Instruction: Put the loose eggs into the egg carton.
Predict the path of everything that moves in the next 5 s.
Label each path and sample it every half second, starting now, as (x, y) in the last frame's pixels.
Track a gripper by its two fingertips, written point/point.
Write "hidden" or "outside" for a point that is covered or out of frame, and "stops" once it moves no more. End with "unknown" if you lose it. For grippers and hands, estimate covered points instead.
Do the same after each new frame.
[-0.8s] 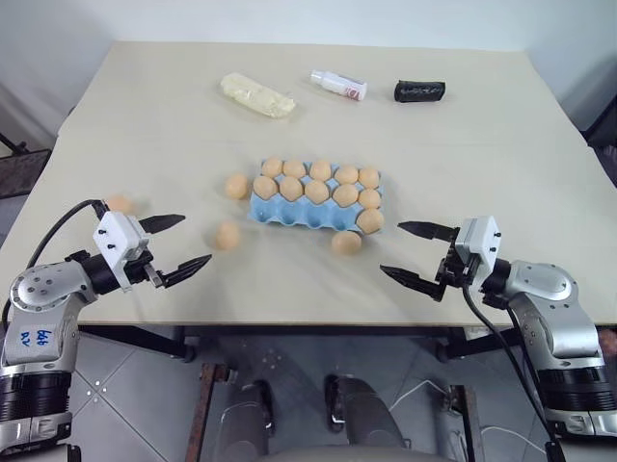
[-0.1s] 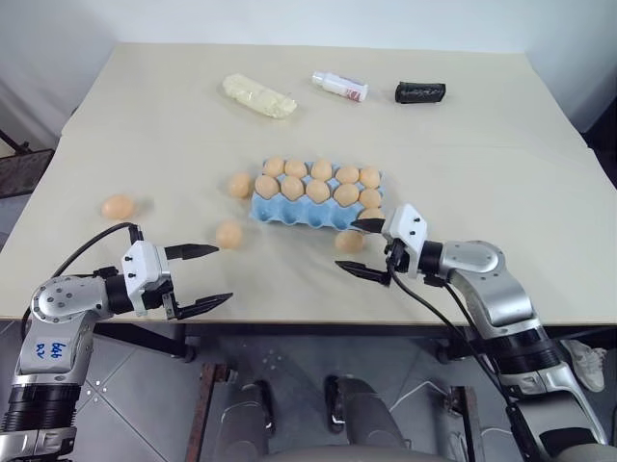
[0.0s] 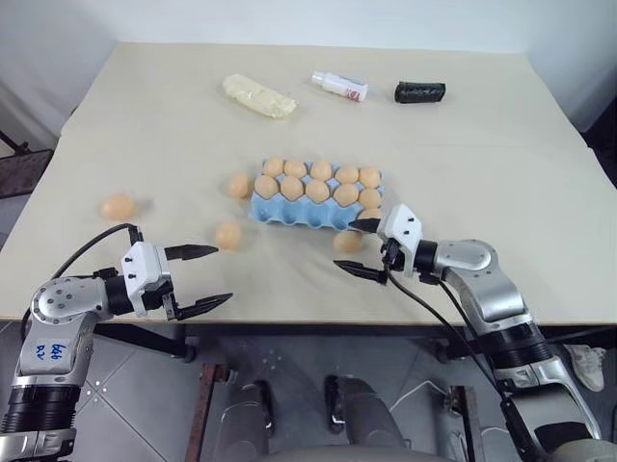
brown egg: (348, 243) (346, 256) (341, 243) (338, 222) (339, 215) (340, 216) (343, 216) (345, 216) (346, 217) (347, 218) (352, 217)
brown egg: (228, 236) (226, 236) (225, 236) (223, 237) (221, 238) (225, 237) (228, 235) (242, 230) (281, 220) (320, 210) (325, 210)
brown egg: (118, 207) (115, 209) (114, 209) (111, 211) (107, 213) (113, 210) (116, 208) (119, 207) (121, 206) (122, 205) (130, 202)
left gripper: (220, 249)/(233, 294) (214, 252)/(230, 294) (212, 250)/(229, 292) (211, 247)/(229, 288) (185, 250)/(211, 286) (164, 240)/(197, 270) (197, 223)/(226, 244) (238, 212)/(257, 229) (269, 197)/(286, 221) (300, 182)/(315, 213) (178, 208)/(211, 233)
right gripper: (347, 224)/(333, 261) (337, 233)/(328, 274) (336, 224)/(325, 255) (337, 208)/(325, 229) (355, 209)/(343, 244) (370, 225)/(357, 271) (368, 227)/(355, 272) (372, 225)/(356, 270) (386, 225)/(365, 268) (400, 225)/(375, 266) (387, 217)/(365, 257)

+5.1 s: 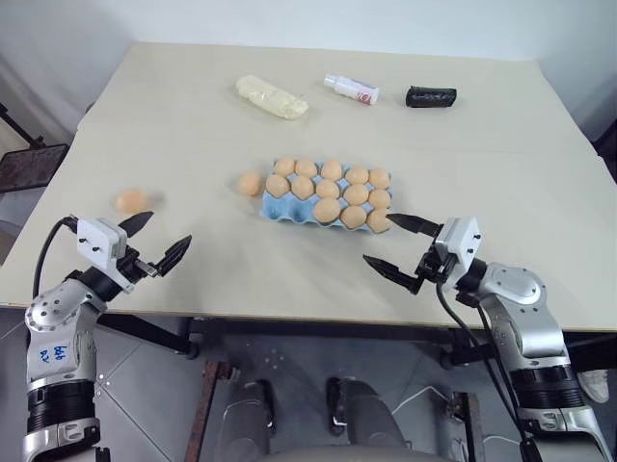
brown egg: (251, 184) (249, 184) (245, 184) (241, 182) (278, 164) (298, 207) (297, 209) (295, 209) (293, 209) stops
brown egg: (132, 201) (131, 203) (124, 203) (125, 203) (129, 202) (125, 204) (125, 203) (124, 204) (120, 205) (145, 206) (210, 207)
left gripper: (154, 212)/(192, 235) (209, 166)/(244, 185) (232, 173)/(262, 173) (228, 174)/(255, 180) (271, 149)/(295, 168) (295, 173)/(314, 201) (174, 199)/(210, 222) (95, 218)/(142, 225) (90, 207)/(134, 202) (133, 195)/(169, 194) (200, 183)/(227, 197)
right gripper: (385, 216)/(362, 255) (379, 209)/(356, 249) (386, 215)/(361, 253) (388, 211)/(361, 249) (388, 210)/(362, 249) (389, 209)/(362, 248) (380, 210)/(356, 250) (373, 210)/(351, 251) (369, 207)/(348, 249) stops

